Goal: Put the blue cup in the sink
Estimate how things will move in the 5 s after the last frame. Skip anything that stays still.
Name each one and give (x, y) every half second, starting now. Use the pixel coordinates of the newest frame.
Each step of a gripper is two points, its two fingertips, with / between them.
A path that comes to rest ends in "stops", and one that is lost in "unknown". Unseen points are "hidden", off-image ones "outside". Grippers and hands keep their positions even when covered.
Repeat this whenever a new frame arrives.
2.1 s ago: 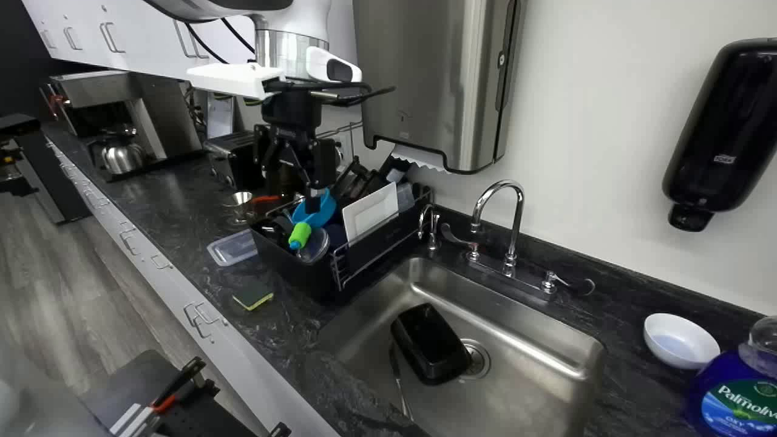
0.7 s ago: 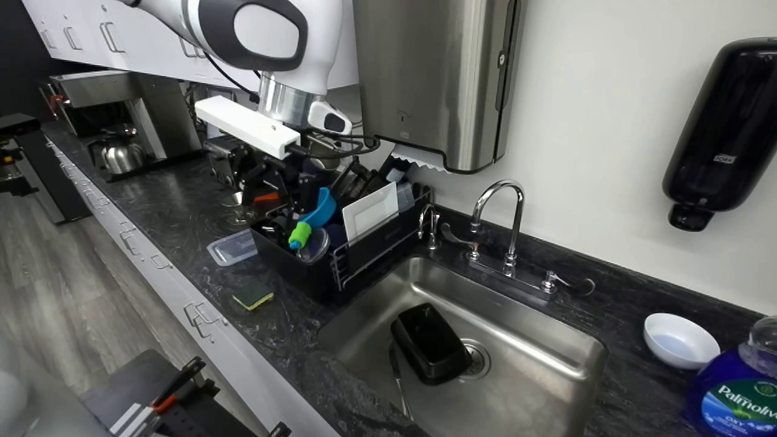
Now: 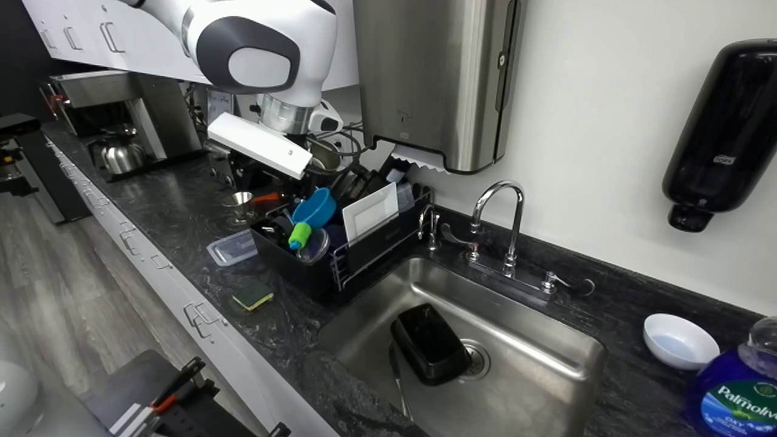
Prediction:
gripper: (292, 207)/(249, 189) (293, 206)/(250, 188) (286, 189)/(244, 172) (283, 184)/(242, 179) (294, 171)/(257, 176) (311, 165)/(278, 174) (328, 150)/(295, 159) (326, 151)/(295, 160) (326, 162)/(295, 171) stops

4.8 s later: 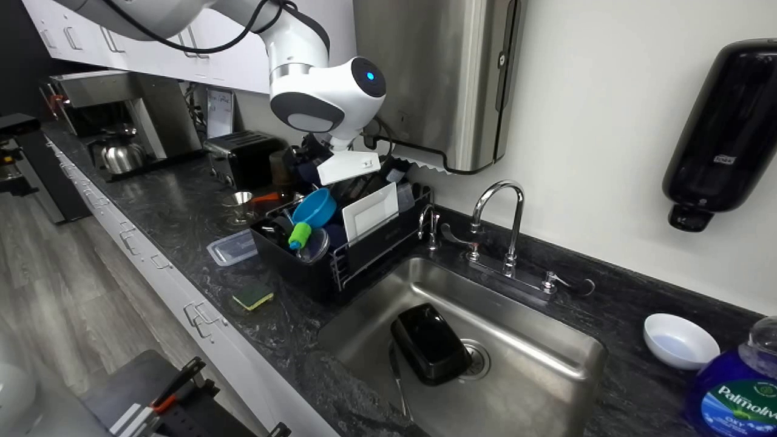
blue cup with metal interior: (319, 165) (319, 165) (319, 165) (319, 165) (319, 165) (317, 165) (306, 159) (294, 153) (291, 156) (299, 165) (321, 167)
gripper: (326, 162)/(295, 171) (322, 161)/(291, 170) (321, 161)/(290, 170) (318, 160)/(288, 170) (309, 165)/(292, 172) (301, 168)/(299, 168) (301, 165)/(299, 166) (286, 147)/(283, 148) (283, 148)/(281, 149) (298, 160)/(296, 161) (319, 167)/(316, 168)

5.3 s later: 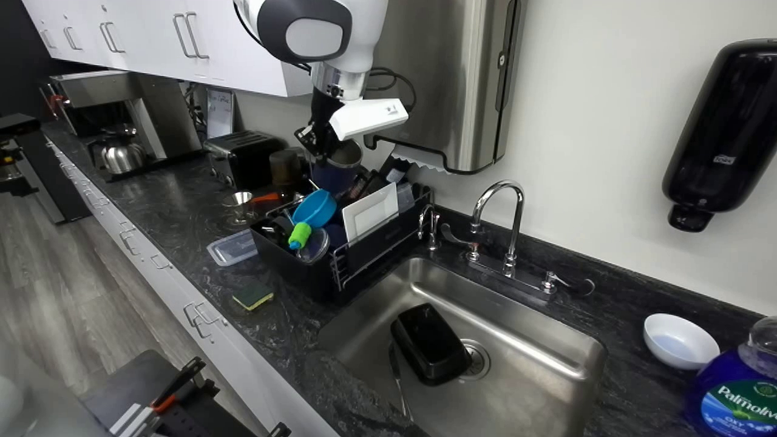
blue cup with metal interior: (335, 168) (352, 169) (385, 191) (414, 218) (442, 247) (470, 273) (489, 299) (498, 328) (500, 354) (500, 361) (500, 362)
gripper: (326, 164)/(323, 165) (340, 166)/(338, 167) (372, 189)/(369, 190) (402, 218)/(400, 219) (428, 244)/(425, 245) (455, 272)/(452, 273) (478, 292)/(475, 293) (481, 324)/(477, 324) (485, 351)/(482, 352) stops

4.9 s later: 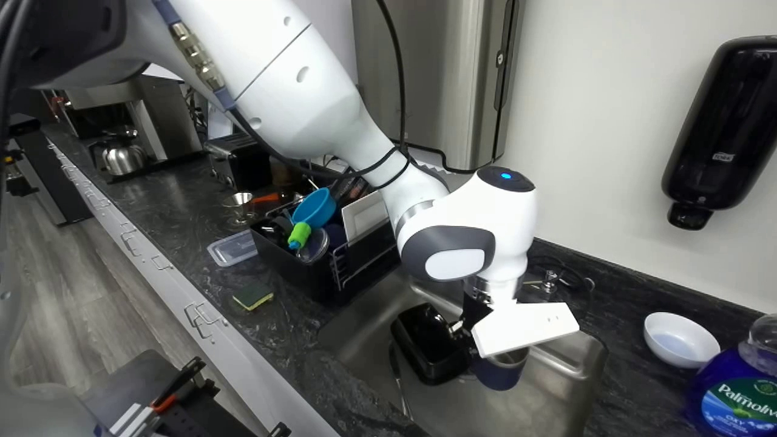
blue cup with metal interior: (500, 362) (500, 362) (498, 373) (513, 401) (522, 418) (523, 421) (516, 416) (513, 411) stops
gripper: (483, 356)/(480, 357) (483, 355)/(480, 356) (482, 367)/(479, 368) (496, 395)/(493, 396) (508, 412)/(505, 412) (508, 416)/(505, 417) (502, 418)/(500, 420) (500, 410)/(496, 412) (509, 385)/(487, 396) (516, 337)/(479, 356) (503, 317)/(455, 328)

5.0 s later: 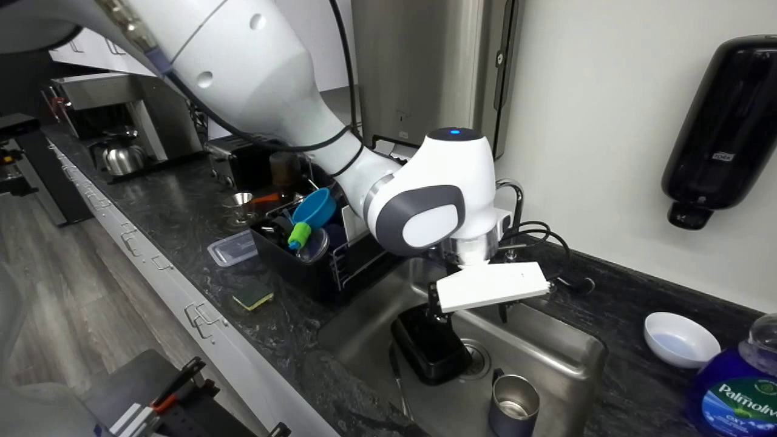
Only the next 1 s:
gripper: (503, 317)/(455, 328) (492, 323)/(440, 324) (448, 314)/(400, 310)

